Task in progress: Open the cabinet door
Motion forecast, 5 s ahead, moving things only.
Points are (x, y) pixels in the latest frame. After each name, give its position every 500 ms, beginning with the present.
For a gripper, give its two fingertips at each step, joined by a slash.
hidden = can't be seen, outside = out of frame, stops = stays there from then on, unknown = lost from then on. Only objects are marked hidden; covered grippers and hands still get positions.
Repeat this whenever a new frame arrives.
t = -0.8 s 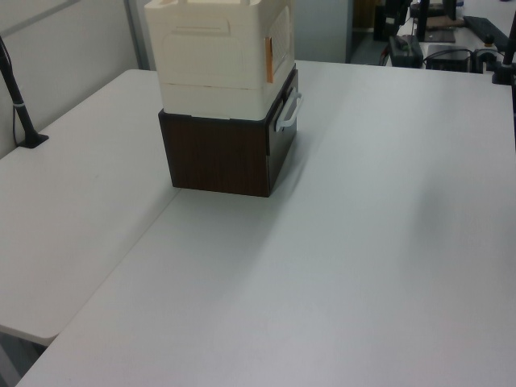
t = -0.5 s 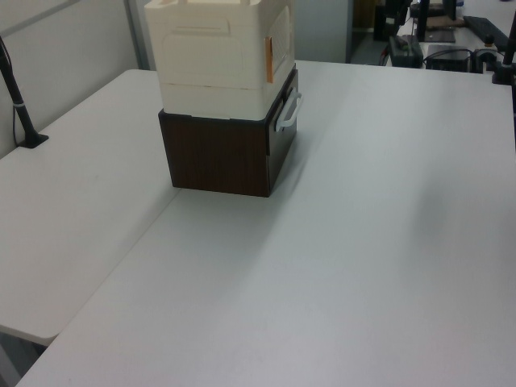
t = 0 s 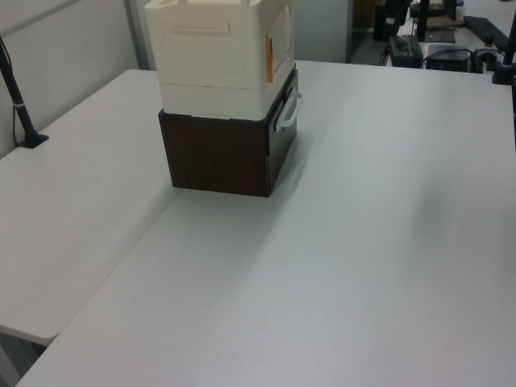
gripper: (398, 26)/(388, 36) (398, 26)/(388, 36) (391, 28)/(389, 39) (364, 20)/(364, 33) (322, 33)/(321, 38) (301, 39)/(299, 44) (279, 44)/(276, 49) (269, 42)/(266, 47) (266, 44)/(264, 46) (266, 45)/(264, 47) (294, 45)/(292, 47)

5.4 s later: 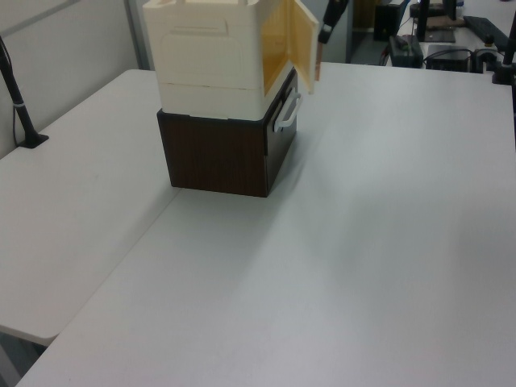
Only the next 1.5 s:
cream cabinet door with orange handle: (302, 43) (324, 36) (337, 31) (341, 27)
gripper: (322, 43)/(321, 44) (382, 32)/(378, 37) (421, 2)/(417, 9) outside

